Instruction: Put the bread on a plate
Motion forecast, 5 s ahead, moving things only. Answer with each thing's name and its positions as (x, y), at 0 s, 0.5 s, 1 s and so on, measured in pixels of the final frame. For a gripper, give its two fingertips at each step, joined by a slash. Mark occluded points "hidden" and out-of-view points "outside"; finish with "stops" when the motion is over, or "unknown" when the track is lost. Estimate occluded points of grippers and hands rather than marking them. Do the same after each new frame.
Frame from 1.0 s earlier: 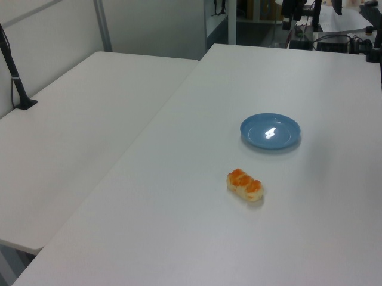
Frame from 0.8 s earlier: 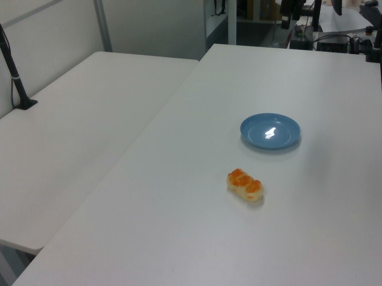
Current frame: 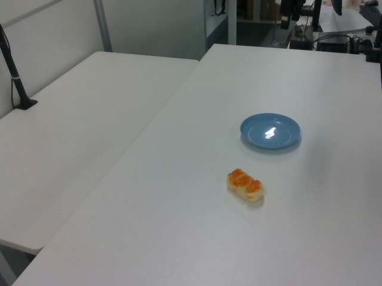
bread roll with orange top: (245, 185) (245, 185) (245, 185) (245, 185) (245, 185) (245, 185) (245, 185) (245, 185) (245, 185) (244, 184) (236, 174)
gripper: (295, 20)/(285, 29) (295, 21)/(284, 29) (295, 21)/(284, 29) (295, 22)/(284, 31) (292, 46)/(274, 52) (264, 108)/(242, 116) (259, 144)/(236, 156) (257, 166)/(234, 180) (258, 176)/(236, 192) (255, 185)/(237, 201) (243, 179)/(233, 186)

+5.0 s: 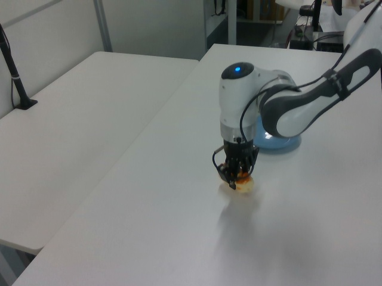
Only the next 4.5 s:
bread roll with orange top: (236, 177) (235, 129) (244, 95) (257, 106) (268, 116) (271, 127) stops
gripper: (244, 181)/(234, 188) (242, 132)/(233, 138) (250, 98)/(244, 104) (264, 109)/(258, 116) (275, 117)/(270, 124) (277, 113)/(268, 126) (276, 104)/(265, 118) (288, 30)/(274, 40) (314, 2)/(307, 11) outside/(294, 1)

